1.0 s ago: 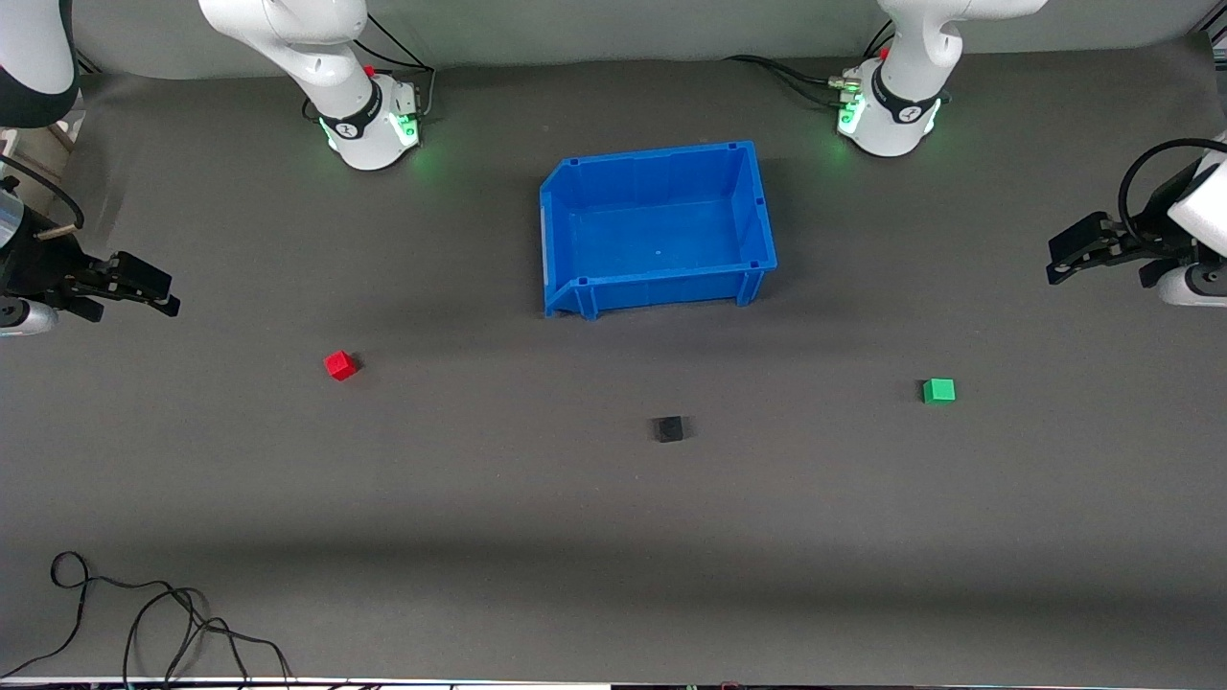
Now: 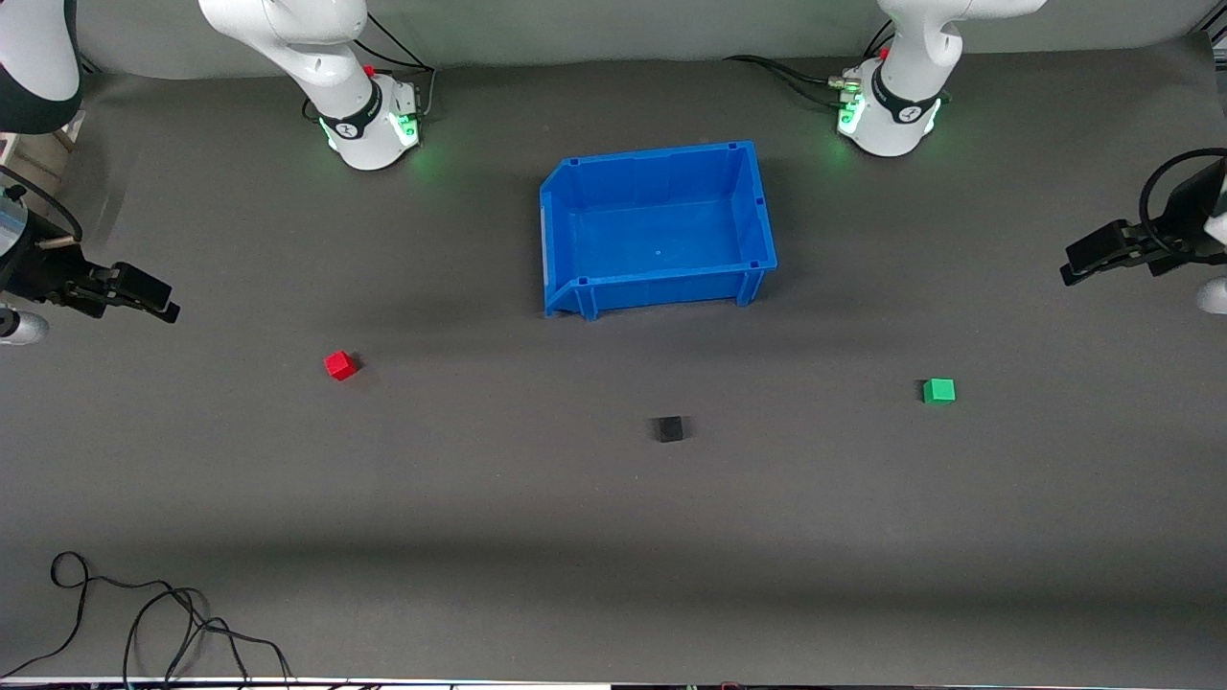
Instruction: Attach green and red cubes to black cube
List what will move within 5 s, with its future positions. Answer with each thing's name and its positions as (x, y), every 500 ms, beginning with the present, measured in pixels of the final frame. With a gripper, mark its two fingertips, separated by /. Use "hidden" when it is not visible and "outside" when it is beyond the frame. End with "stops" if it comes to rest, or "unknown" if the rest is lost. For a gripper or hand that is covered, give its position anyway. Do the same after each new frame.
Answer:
green cube: (939, 391) (939, 391) (939, 391) (939, 391) (939, 391) (939, 391) (939, 391) (939, 391) (938, 391) (928, 405) (843, 429)
robot's left gripper: (1067, 277)/(1147, 269) (1069, 292)/(1118, 245) (1083, 323)/(1089, 254) (1052, 358)/(1042, 295) (998, 382)/(983, 327) (966, 385)/(956, 336) (958, 396)/(948, 349) (955, 409)/(944, 362) (945, 401)/(940, 381) (949, 418)/(944, 399) (847, 447)/(842, 426)
robot's right gripper: (110, 312)/(175, 317) (147, 302)/(199, 327) (195, 289)/(224, 338) (235, 303)/(243, 360) (294, 333)/(299, 384) (302, 330)/(314, 376) (312, 341)/(333, 381) (324, 345)/(343, 378) (328, 354)/(345, 383) (331, 362)/(341, 379) (317, 377)/(326, 396)

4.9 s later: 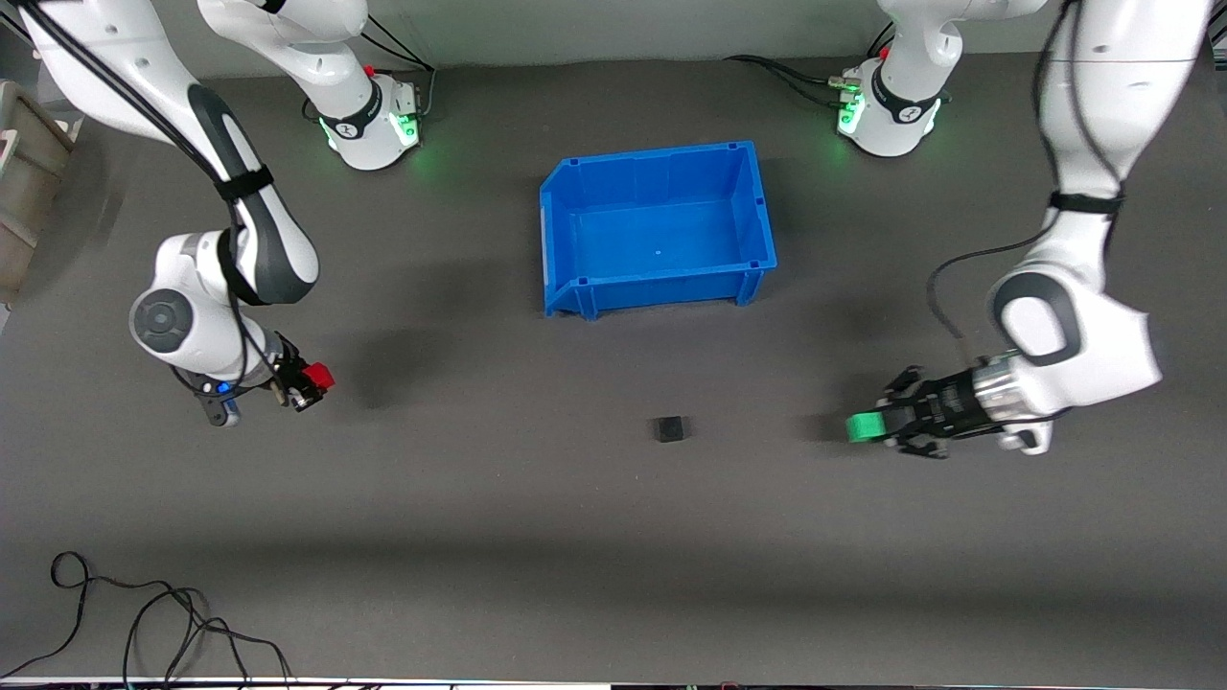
red cube: (318, 378) (392, 393) (527, 422) (584, 426) (615, 422) (630, 419) stops
green cube: (865, 426) (755, 445) (709, 438) (690, 432) (680, 426) stops
robot's left gripper: (871, 441)/(866, 419) (761, 457)/(758, 436) (708, 452)/(705, 432) (695, 442)/(692, 423) (680, 434)/(677, 415) (684, 450)/(677, 405) (765, 477)/(759, 423) (880, 472)/(884, 415) (1007, 439)/(1034, 389) (1086, 376)/(1144, 354) (1058, 309)/(1139, 305)
robot's right gripper: (313, 375)/(322, 392) (393, 388)/(398, 409) (536, 414)/(537, 436) (604, 428)/(604, 449) (627, 415)/(628, 435) (626, 413)/(628, 433) (625, 412)/(627, 433) (615, 402)/(619, 450) (469, 381)/(485, 433) (261, 340)/(310, 372) (149, 305)/(214, 314)

